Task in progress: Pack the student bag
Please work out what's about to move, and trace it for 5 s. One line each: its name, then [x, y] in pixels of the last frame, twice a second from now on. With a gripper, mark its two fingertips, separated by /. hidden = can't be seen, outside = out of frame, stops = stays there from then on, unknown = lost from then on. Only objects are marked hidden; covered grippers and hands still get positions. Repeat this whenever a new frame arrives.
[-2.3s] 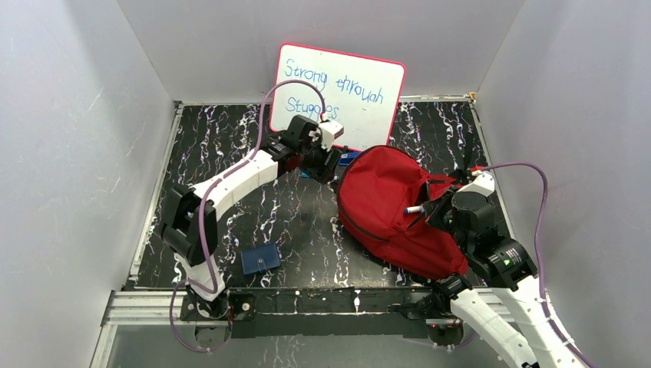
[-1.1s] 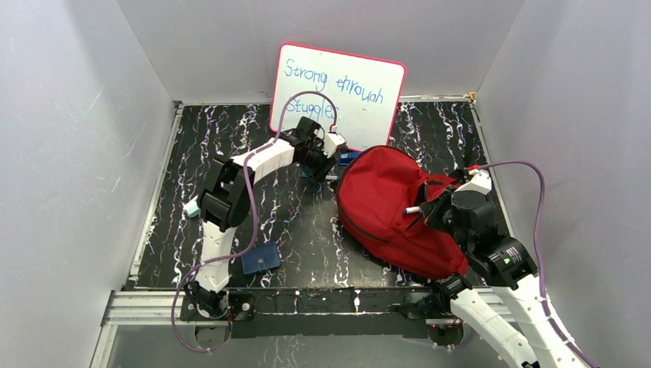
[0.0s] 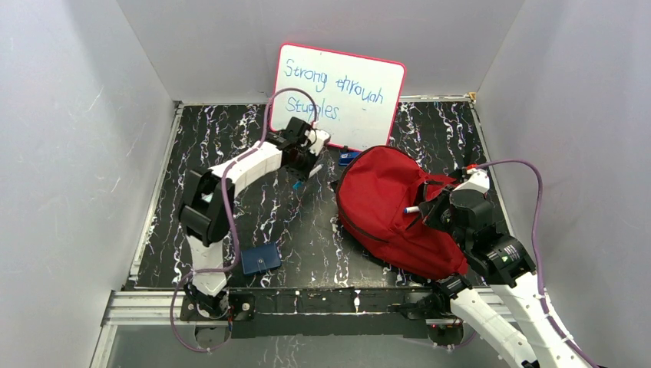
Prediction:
red backpack: [401, 212] [401, 212] [401, 212] [401, 212] [401, 212] [401, 212] [401, 212] [401, 212] [401, 212] [397, 212] [368, 201]
white marker with blue cap: [308, 177] [362, 181] [395, 200] [413, 207] [420, 207] hidden hidden hidden hidden hidden hidden
white pen: [418, 209] [418, 209] [418, 209] hidden hidden hidden hidden [418, 209] [418, 209] [415, 206] [388, 194]
robot's left gripper: [304, 178]/[306, 179] [353, 171]/[356, 172] [392, 209]/[394, 211] [413, 213]/[415, 214] [427, 209]/[429, 210] [422, 216]/[429, 221] [400, 187]/[409, 192] [330, 146]/[346, 152] [343, 169]/[356, 173] [348, 175]/[349, 175] [310, 164]/[311, 164]
robot's right gripper: [422, 204]/[422, 204] [423, 202]/[423, 202] [423, 201]/[423, 201] [425, 202]/[425, 202] [424, 202]/[424, 202] [424, 202]/[424, 202] [424, 203]/[424, 203] [424, 203]/[424, 203] [424, 203]/[424, 203] [420, 199]/[420, 199] [399, 191]/[399, 191]

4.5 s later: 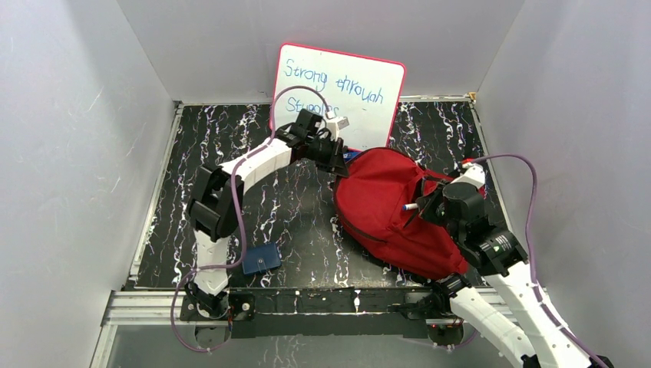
red backpack: [398, 212] [368, 202] [359, 193] stops
white pen: [415, 206] [388, 195] [384, 190] [381, 189] [381, 190] hidden hidden hidden hidden hidden hidden
robot's left gripper: [347, 175]/[348, 175] [310, 164]/[311, 164] [306, 147]/[307, 147] [311, 142]/[312, 142] stops
robot's right gripper: [420, 199]/[420, 199] [399, 190]/[399, 190] [399, 185]/[399, 185] [391, 191]/[393, 191] [381, 172]/[390, 173] [375, 172]/[387, 173] [370, 172]/[379, 173] [370, 160]/[370, 160] [372, 147]/[374, 148] [374, 162]/[385, 163] [368, 171]/[381, 171]

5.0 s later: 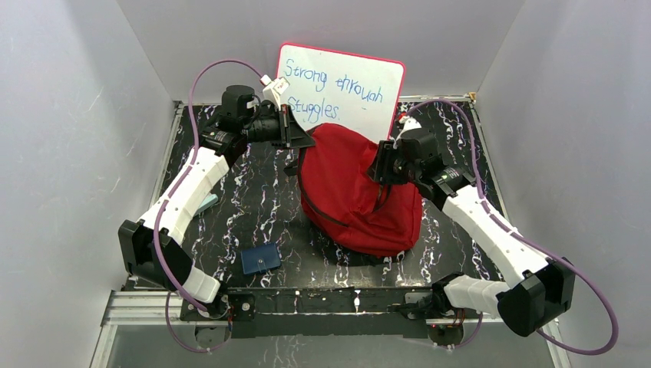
robot's left gripper: [315, 142]/[316, 142] [315, 142]/[316, 142] [316, 142]/[317, 142] [316, 142]/[317, 142] [316, 143]/[317, 143] [316, 143]/[317, 143] [316, 143]/[317, 143] [317, 144]/[318, 143] [317, 144]/[318, 143] [316, 144]/[317, 144] [297, 159]/[298, 159]
robot's right gripper: [368, 171]/[381, 172] [362, 179]/[374, 180] [368, 178]/[368, 178] [363, 168]/[363, 168] [358, 162]/[358, 162] [364, 161]/[370, 163] [404, 164]/[407, 165] [386, 184]/[386, 184] [370, 181]/[370, 181] [389, 164]/[397, 164] [393, 159]/[403, 158]

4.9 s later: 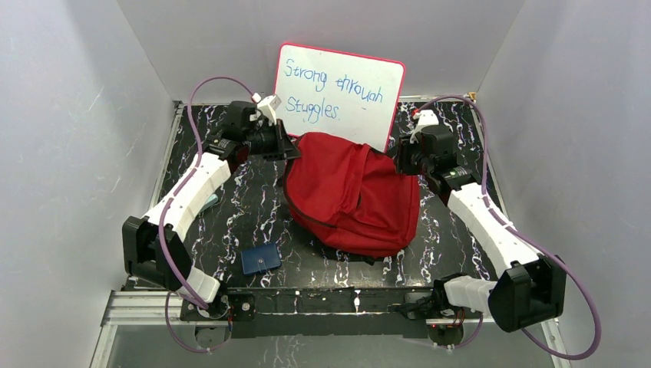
robot's left gripper: [300, 154]/[301, 154] [288, 157]/[301, 156] [282, 156]/[302, 155] [274, 153]/[295, 153] [273, 154]/[294, 154] [274, 154]/[295, 154] [275, 154]/[296, 154] [305, 138]/[324, 137] [337, 147]/[358, 144] [345, 147]/[361, 145] [353, 150]/[357, 150]
robot's right gripper: [395, 160]/[405, 159] [377, 153]/[390, 154] [372, 145]/[383, 152] [368, 151]/[376, 160] [367, 147]/[372, 153] [366, 150]/[369, 153] [369, 149]/[369, 149] [371, 152]/[371, 152] [365, 159]/[365, 159] stops

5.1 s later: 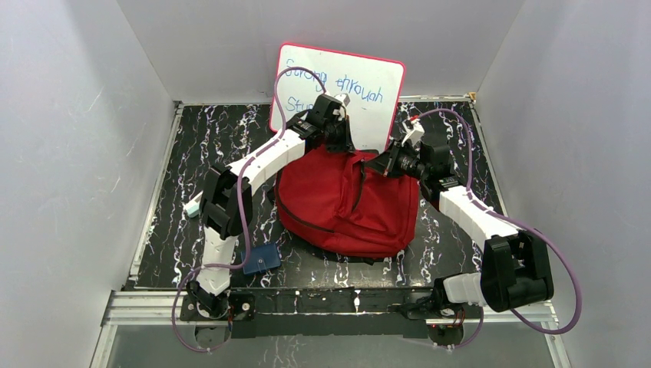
robot's left gripper: [354, 151]/[355, 151] [354, 151]/[356, 151] [354, 150]/[355, 150] [354, 150]/[355, 150] [352, 150]/[353, 150] [351, 150]/[352, 150] [350, 150]/[352, 150] [339, 145]/[350, 145] [272, 136]/[298, 134] [276, 176]/[296, 174] [297, 153]/[299, 153]
robot's right gripper: [366, 163]/[366, 163] [362, 163]/[362, 163] [363, 168]/[363, 168] [361, 179]/[361, 179] [352, 203]/[352, 203] [350, 223]/[350, 223] [351, 232]/[351, 232] [359, 218]/[365, 215] [370, 198]/[384, 196] [364, 190]/[381, 188] [351, 186]/[369, 182]

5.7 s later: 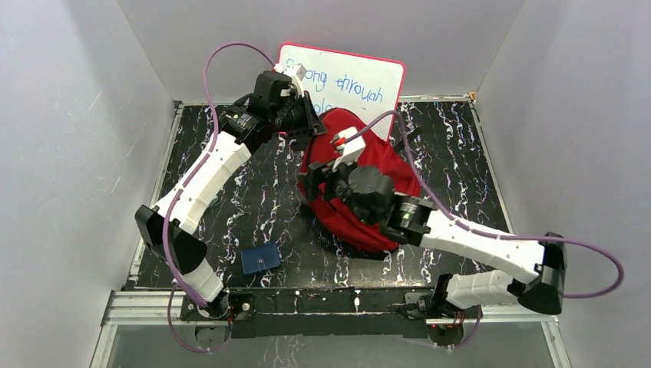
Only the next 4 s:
red backpack: [357, 183] [358, 183] [360, 183] [371, 186] [365, 190] [326, 190] [308, 183] [335, 185] [361, 187]
robot's left gripper: [325, 130]/[327, 129] [325, 131]/[326, 131] [327, 131]/[328, 130] [288, 99]/[316, 93] [257, 165]/[286, 158] [249, 194]/[277, 185] [225, 177]/[254, 164] [245, 167]/[274, 158] [272, 166]/[300, 160]
robot's right gripper: [301, 172]/[325, 162] [302, 156]/[330, 153] [324, 149]/[324, 149] [356, 150]/[356, 150] [355, 147]/[355, 147] [295, 146]/[295, 146] [251, 123]/[251, 123] [323, 144]/[323, 144] [406, 176]/[406, 176]

